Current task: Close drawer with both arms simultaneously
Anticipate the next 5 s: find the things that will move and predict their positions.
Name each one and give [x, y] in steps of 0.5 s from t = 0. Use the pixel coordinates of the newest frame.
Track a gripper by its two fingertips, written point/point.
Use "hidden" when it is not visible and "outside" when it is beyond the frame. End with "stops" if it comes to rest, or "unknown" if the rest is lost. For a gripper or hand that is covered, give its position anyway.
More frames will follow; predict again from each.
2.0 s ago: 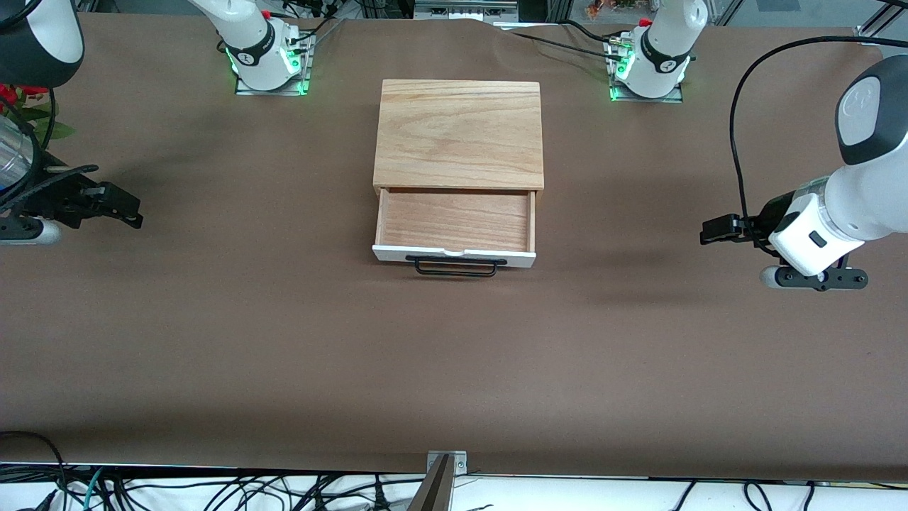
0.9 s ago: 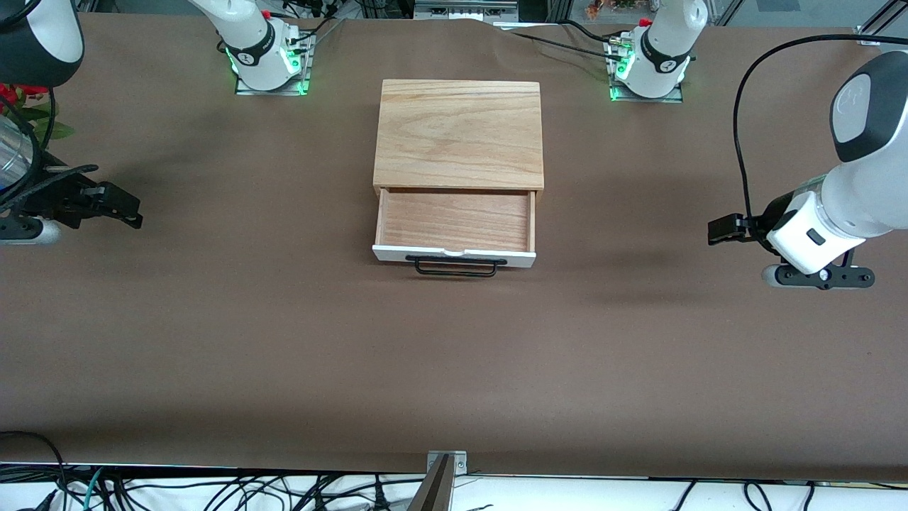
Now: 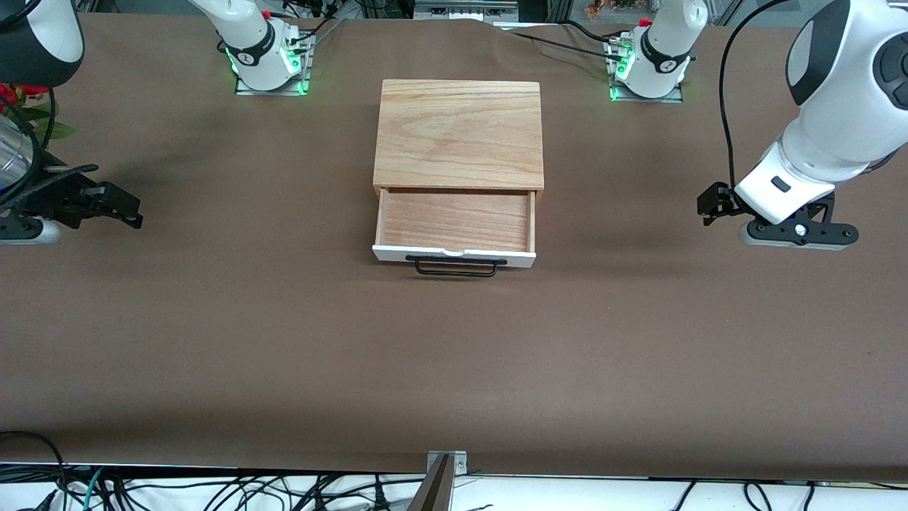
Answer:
robot's left gripper: [707, 221]/[764, 224] [712, 209]/[771, 212] [713, 209]/[772, 212] [711, 211]/[769, 215] [654, 236]/[705, 243] [587, 300]/[633, 311] [525, 310]/[566, 317] [503, 287]/[542, 295] [500, 262]/[540, 269] stops
robot's right gripper: [82, 224]/[138, 224] [82, 224]/[138, 224] [82, 224]/[138, 224] [104, 233]/[158, 231] [192, 270]/[242, 262] [254, 283]/[298, 275] [309, 287]/[348, 278] [339, 281]/[377, 271] [363, 275]/[399, 263] [373, 270]/[409, 257] [374, 269]/[410, 256]

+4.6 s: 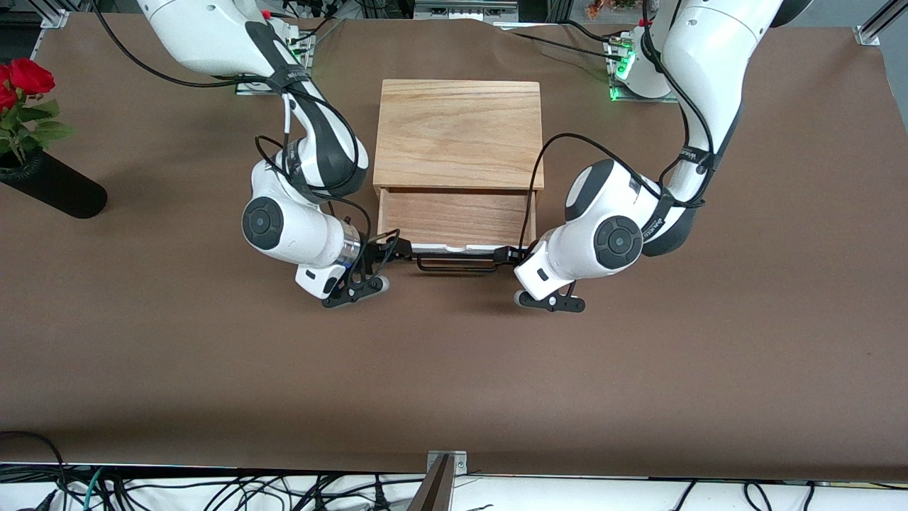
white-fronted wooden drawer: [455, 219] [455, 217] [455, 208] [456, 196] [457, 184] [457, 172] stops
robot's left gripper: [499, 260]/[538, 266] [499, 259]/[538, 265] [492, 245]/[531, 252] [491, 234]/[530, 241] [489, 218]/[528, 225] [491, 201]/[529, 209] [489, 196]/[527, 204] [500, 217]/[539, 224] [586, 272]/[633, 274] [722, 281]/[773, 273] [718, 240]/[773, 233]
robot's right gripper: [373, 270]/[409, 257] [374, 269]/[410, 256] [380, 257]/[416, 243] [384, 246]/[419, 231] [391, 230]/[425, 215] [392, 216]/[426, 200] [392, 210]/[426, 194] [393, 211]/[427, 195] [392, 239]/[429, 221] [292, 300]/[336, 287] [194, 323]/[243, 317]

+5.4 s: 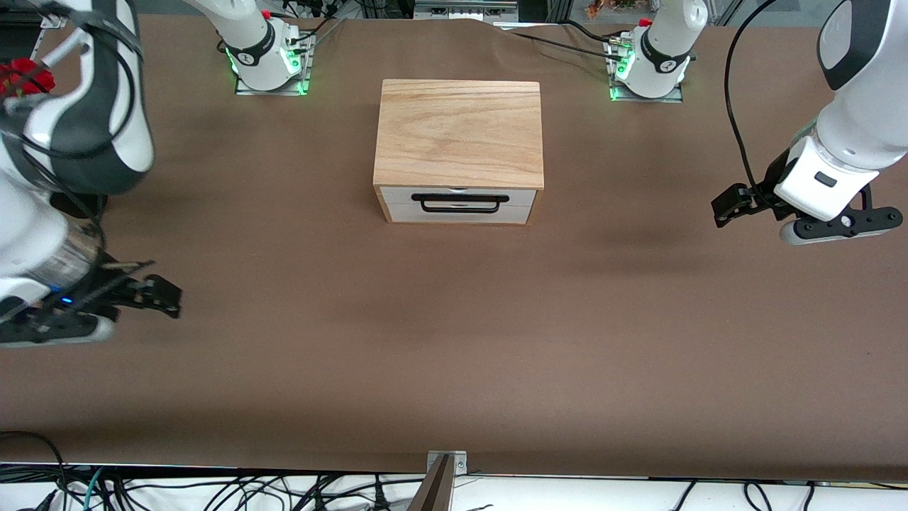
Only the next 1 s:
robot's right gripper: [122, 317]/[178, 314] [37, 259]/[95, 260] [45, 235]/[102, 233]

